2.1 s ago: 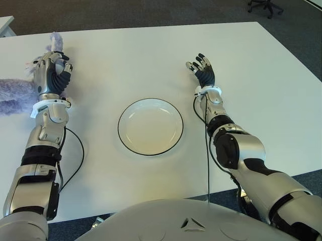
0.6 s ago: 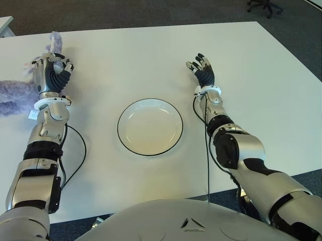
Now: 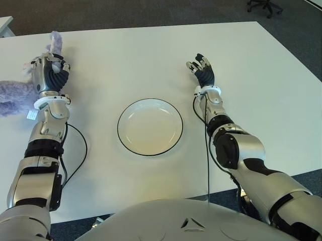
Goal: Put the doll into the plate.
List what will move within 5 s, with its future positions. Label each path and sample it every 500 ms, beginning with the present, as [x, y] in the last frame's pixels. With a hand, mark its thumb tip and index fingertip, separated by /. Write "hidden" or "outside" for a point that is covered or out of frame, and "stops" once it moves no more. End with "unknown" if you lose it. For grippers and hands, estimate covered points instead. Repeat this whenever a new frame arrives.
left robot hand: [64, 62]/[62, 58] [63, 62]/[61, 60] [62, 61]/[61, 59] [61, 59]/[60, 58] [61, 54]/[59, 52] [59, 43]/[56, 42] [57, 32]/[54, 31] [57, 27]/[54, 27] [57, 26]/[54, 26] [57, 21]/[53, 20] [59, 21]/[55, 19]

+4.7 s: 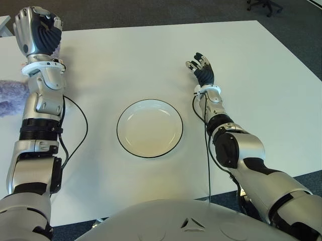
left robot hand: [56, 18]/[52, 16] [61, 24]/[56, 21] [67, 34]/[58, 25] [69, 43]/[54, 28] [69, 50]/[54, 35] [73, 56]/[56, 41] [77, 60]/[59, 47] [80, 61]/[61, 48] [80, 62]/[60, 49] [75, 63]/[55, 49] [69, 63]/[52, 51]

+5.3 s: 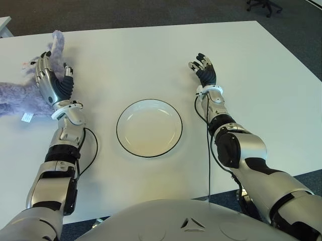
left robot hand: [65, 64]/[49, 52] [59, 64]/[44, 54] [58, 65]/[44, 56] [56, 67]/[45, 58] [54, 69]/[51, 62] [52, 72]/[56, 67] [54, 73]/[59, 69] [56, 72]/[60, 69] [58, 72]/[62, 70] [60, 71]/[64, 69] [61, 70]/[64, 68]

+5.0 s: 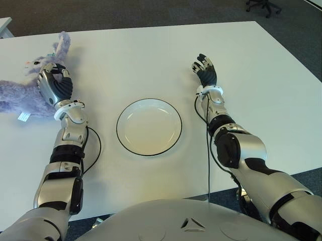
left robot hand: [61, 70]/[64, 68] [59, 48]/[62, 46] [61, 32]/[62, 30] [67, 18]/[68, 16] [74, 12]/[74, 10] [82, 31]/[80, 28] [81, 66]/[58, 50] [65, 86]/[36, 67] [53, 93]/[23, 76] [45, 99]/[14, 84] [44, 101]/[13, 87]

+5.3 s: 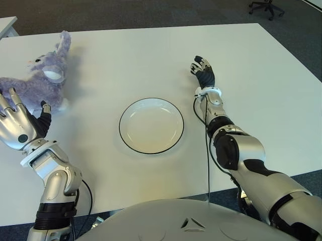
purple plush doll: [34, 82] [35, 80] [35, 78] [36, 76] [36, 75] [37, 74] [37, 74] [37, 74] [36, 76] stops
left robot hand: [43, 102]/[12, 89] [46, 99]/[20, 82] [45, 95]/[22, 77] [42, 89]/[21, 70] [41, 84]/[20, 65] [39, 84]/[23, 67] [34, 85]/[29, 72] [33, 87]/[37, 79] [32, 87]/[36, 79] [32, 86]/[36, 78] [40, 85]/[46, 76]

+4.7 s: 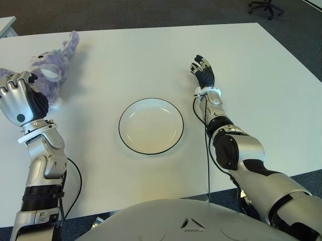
left robot hand: [32, 86]/[37, 78] [46, 84]/[52, 74] [69, 75]/[76, 71] [78, 74]/[84, 68] [78, 73]/[74, 59] [77, 73]/[65, 57] [76, 74]/[56, 56] [70, 75]/[47, 56] [63, 75]/[40, 57] [57, 73]/[37, 56] [51, 72]/[34, 55]

